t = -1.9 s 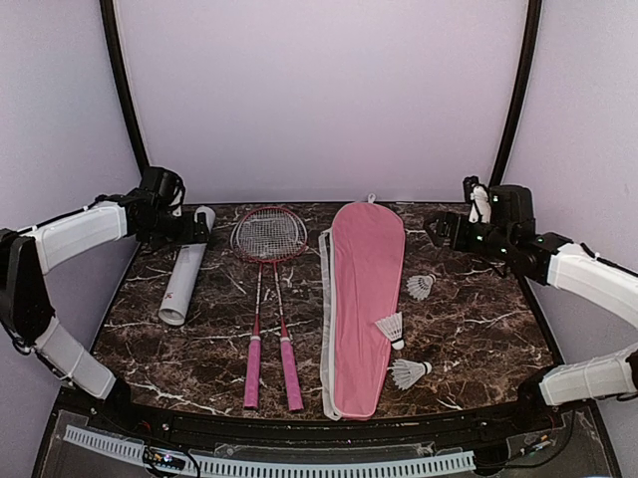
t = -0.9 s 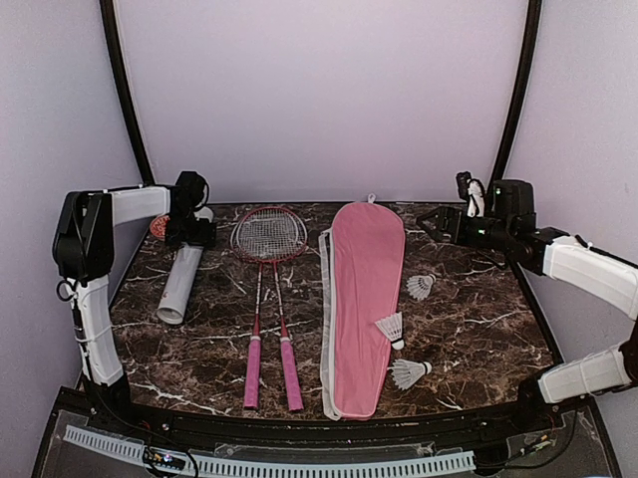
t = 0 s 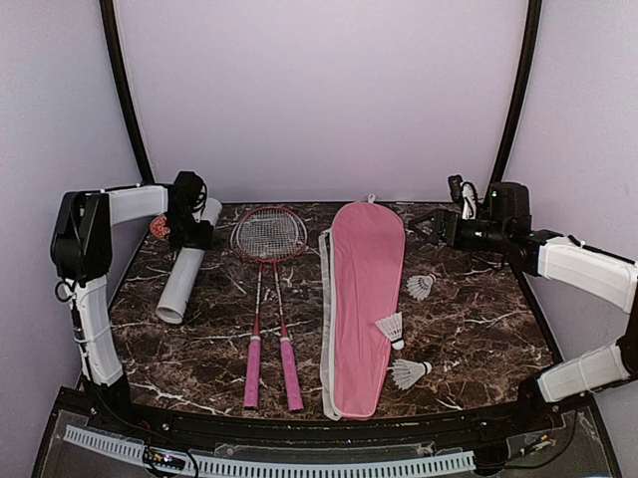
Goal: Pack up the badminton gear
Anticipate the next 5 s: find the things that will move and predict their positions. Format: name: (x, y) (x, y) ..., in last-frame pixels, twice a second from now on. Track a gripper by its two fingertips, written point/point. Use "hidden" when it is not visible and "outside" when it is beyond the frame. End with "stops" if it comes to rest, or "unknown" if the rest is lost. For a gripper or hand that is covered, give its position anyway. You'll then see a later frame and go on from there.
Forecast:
white shuttlecock tube: (190, 260) (234, 255) (251, 293) (263, 299) (264, 304) (265, 308) (265, 310) (265, 310) (263, 313) (256, 318) (256, 318)
clear round tube lid: (212, 203) (303, 200) (336, 268) (349, 280) (352, 289) (349, 294) (348, 296) (348, 296) (347, 301) (340, 307) (340, 307)
left gripper: (182, 246)/(208, 248) (259, 258)/(248, 235) (269, 310)/(263, 279) (281, 316)/(278, 284) (285, 321)/(283, 289) (286, 326)/(283, 293) (309, 324)/(306, 289) (314, 323)/(311, 289) (312, 326)/(309, 292) (307, 330)/(304, 297) (307, 330)/(304, 297)
right gripper: (408, 222)/(422, 238) (401, 220)/(411, 232) (385, 260)/(377, 277) (354, 287)/(354, 295) (349, 294)/(348, 300) (344, 299)/(345, 303) (343, 301)/(344, 305) (343, 301)/(344, 305) (350, 300)/(351, 305) (356, 293)/(354, 302) (338, 308)/(338, 313)

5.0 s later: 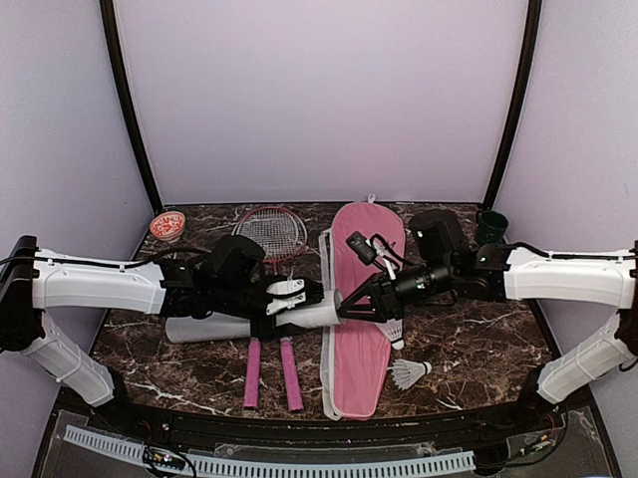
white shuttlecock tube: (256, 318) (256, 318) (258, 318) (256, 319) (238, 312) (226, 310) (227, 316) (229, 319) stops
clear round tube lid: (340, 307) (340, 307) (342, 307) (350, 299) (356, 286) (358, 289) (362, 295) stops
white shuttlecock: hidden hidden hidden hidden (421, 287) (421, 287) (421, 287) (421, 287) (421, 287) (420, 284) (418, 261)
left gripper: (307, 330)/(304, 297) (307, 330)/(304, 297) (308, 330)/(305, 297) (306, 332)/(303, 298) (286, 320)/(280, 287) (274, 315)/(265, 283) (276, 323)/(268, 292) (279, 326)/(271, 295) stops
right gripper: (339, 308)/(338, 314) (334, 307)/(334, 312) (336, 306)/(336, 311) (347, 299)/(348, 304) (355, 286)/(356, 291) (350, 290)/(353, 294) (347, 293)/(359, 298) (380, 269)/(393, 282) (405, 278)/(415, 296) (413, 283)/(420, 293) (417, 259)/(423, 270)

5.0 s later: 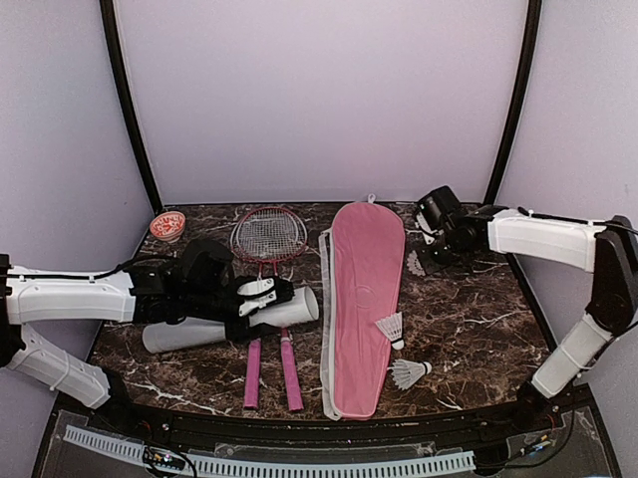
white shuttlecock tube: (231, 321) (238, 314) (244, 310) (246, 307) stops
white shuttlecock: (421, 262) (389, 251) (353, 266) (330, 279) (319, 284) hidden hidden hidden hidden hidden hidden
white shuttlecock: (410, 372) (410, 372) (410, 372) (410, 372) (410, 372) (410, 372) (410, 372) (410, 372) (410, 372) (411, 372) (417, 343)
left gripper: (281, 330)/(273, 299) (276, 324)/(270, 292) (277, 320)/(271, 286) (277, 317)/(269, 283) (276, 316)/(268, 282) (278, 317)/(270, 283) (279, 318)/(271, 283) stops
right gripper: (420, 261)/(426, 272) (396, 246)/(398, 252) (362, 258)/(364, 263) (335, 270)/(337, 275) (318, 281)/(321, 286) (302, 290)/(307, 297) (313, 283)/(317, 288) (374, 294)/(386, 302) (396, 343)/(412, 356) (403, 365)/(416, 377) (418, 335)/(428, 348)

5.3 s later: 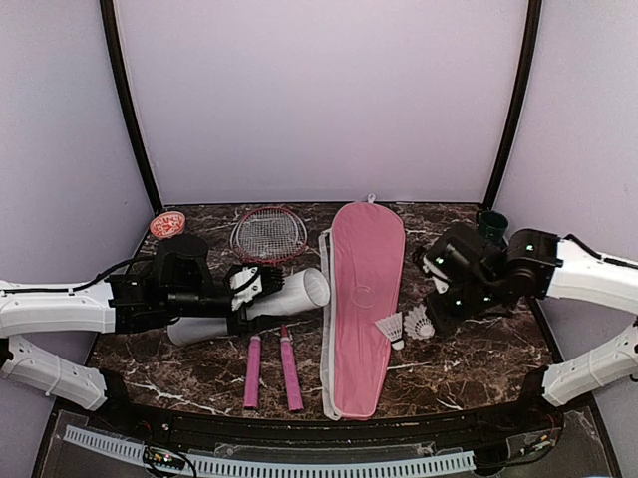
white shuttlecock: (420, 324) (390, 253) (342, 238) (320, 260) (310, 264) hidden hidden hidden hidden hidden hidden
left gripper: (283, 319)/(275, 284) (284, 315)/(275, 280) (288, 308)/(275, 274) (292, 305)/(273, 269) (293, 307)/(273, 271) (292, 313)/(276, 275) (290, 316)/(276, 277) (294, 317)/(280, 279) stops
right gripper: (428, 314)/(436, 327) (399, 239)/(402, 246) (351, 224)/(352, 229) (327, 252)/(327, 257) (315, 266)/(316, 273) (308, 274)/(311, 283) (302, 278)/(307, 289) (330, 254)/(331, 260) (363, 261)/(366, 266) (369, 301)/(374, 306) (377, 321)/(383, 325)

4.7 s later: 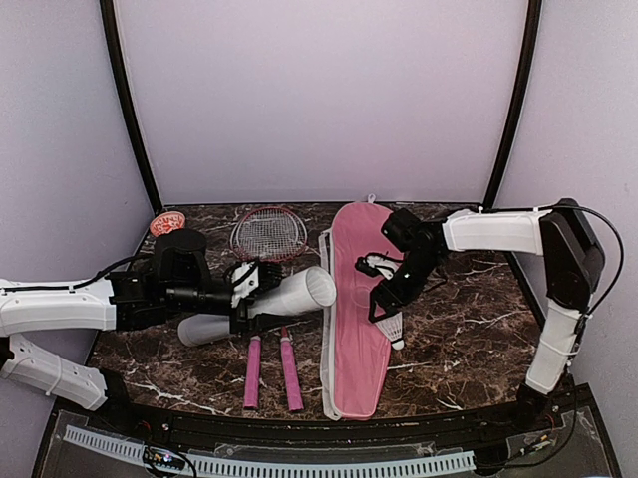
white shuttlecock tube: (258, 307) (259, 308) (259, 308) (258, 304) (259, 289) (262, 284) (261, 288) (260, 293) (256, 298) stops
white shuttlecock: (392, 331) (394, 338) (399, 330) (396, 249) (359, 200) (317, 215) (307, 230) (304, 242) hidden hidden hidden
left gripper: (295, 318)/(281, 280) (297, 319)/(284, 281) (297, 318)/(284, 280) (297, 312)/(283, 274) (295, 285)/(270, 253) (297, 277)/(268, 246) (297, 283)/(270, 250) (297, 291)/(272, 255) (289, 296)/(274, 260) (292, 301)/(275, 263) (294, 303)/(275, 265)
right gripper: (371, 316)/(377, 321) (380, 324)/(386, 327) (389, 315)/(395, 319) (394, 236)/(396, 241) (365, 187)/(366, 193) (320, 209)/(321, 215) (313, 229)/(308, 246) (314, 246)/(303, 275) (303, 253)/(288, 298) (322, 238)/(313, 275) (365, 208)/(356, 231)

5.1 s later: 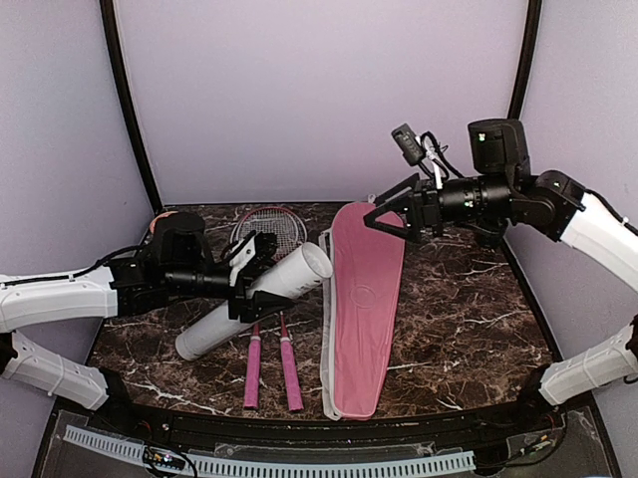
clear round tube lid: (363, 296) (363, 296) (363, 296) (363, 297) (363, 297) (367, 213) (344, 238) (327, 254) (320, 257) (316, 259) (314, 261)
right gripper: (376, 201)/(366, 221) (372, 267)/(389, 276) (356, 303)/(374, 307) (350, 303)/(366, 308) (357, 301)/(366, 308) (365, 216)/(365, 221) (343, 241)/(344, 246) (327, 257)/(329, 262) (321, 259)/(323, 264) (316, 261)/(318, 267) (312, 265)/(314, 271)

